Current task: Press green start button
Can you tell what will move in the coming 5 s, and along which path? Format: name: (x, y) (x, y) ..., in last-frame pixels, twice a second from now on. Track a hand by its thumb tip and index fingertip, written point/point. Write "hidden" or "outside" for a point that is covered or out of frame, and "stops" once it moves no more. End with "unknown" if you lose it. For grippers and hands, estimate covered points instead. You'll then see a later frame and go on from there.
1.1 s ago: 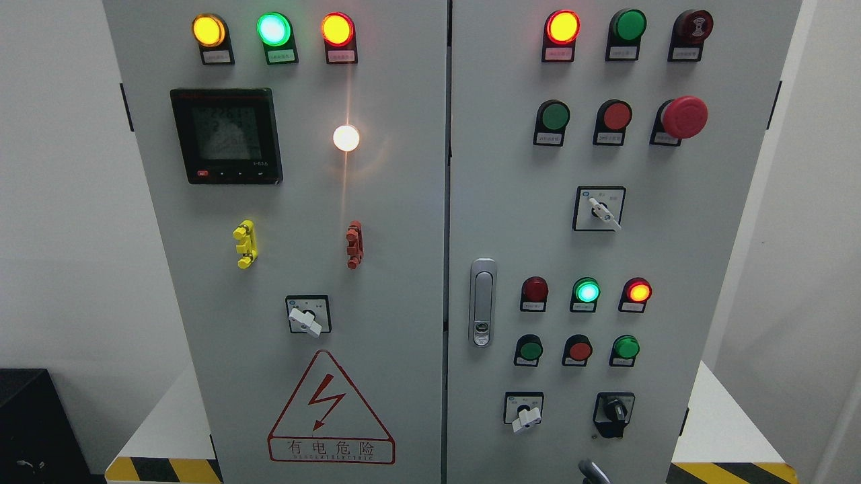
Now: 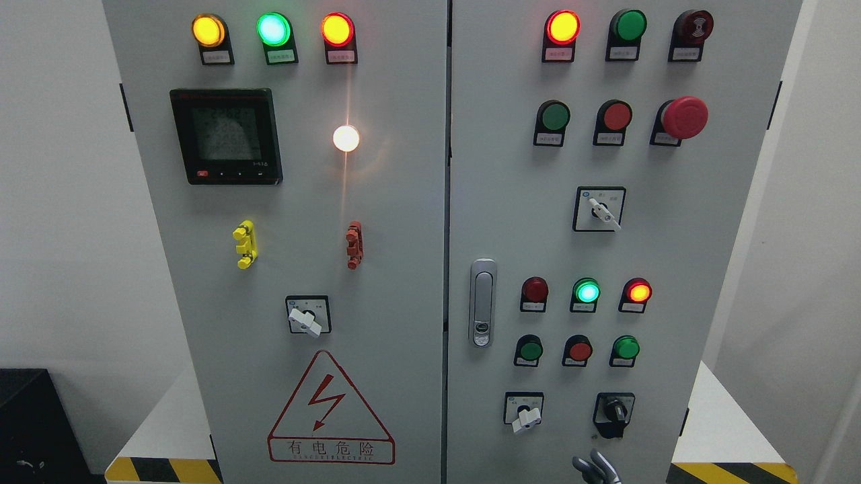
grey robot hand: (552, 483)/(574, 461) (548, 483)/(595, 437) (541, 483)/(587, 429) (533, 483)/(581, 412) (526, 482)/(574, 395) (518, 475)/(565, 383) (510, 456)/(552, 367) (503, 446)/(543, 360) (495, 437)/(535, 354) stops

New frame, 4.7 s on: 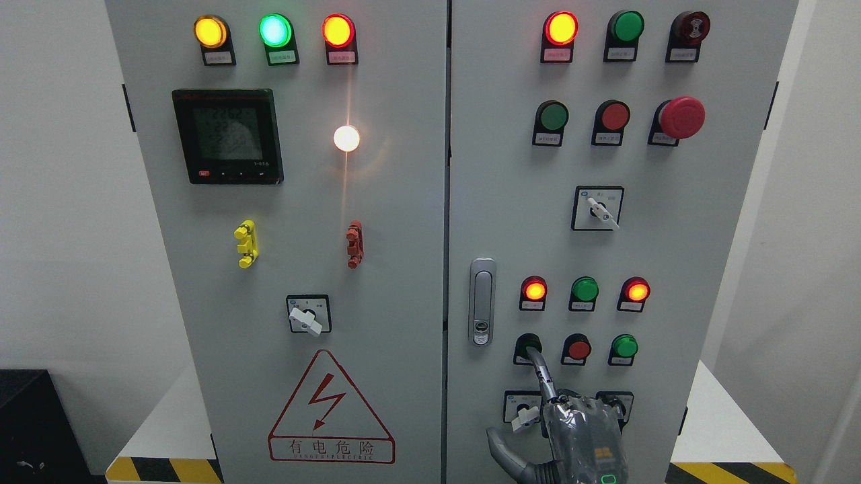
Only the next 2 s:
grey robot hand: (491, 430)/(530, 350) (493, 433)/(528, 354) (496, 440)/(532, 361) (505, 462)/(548, 376) (542, 477)/(570, 389)

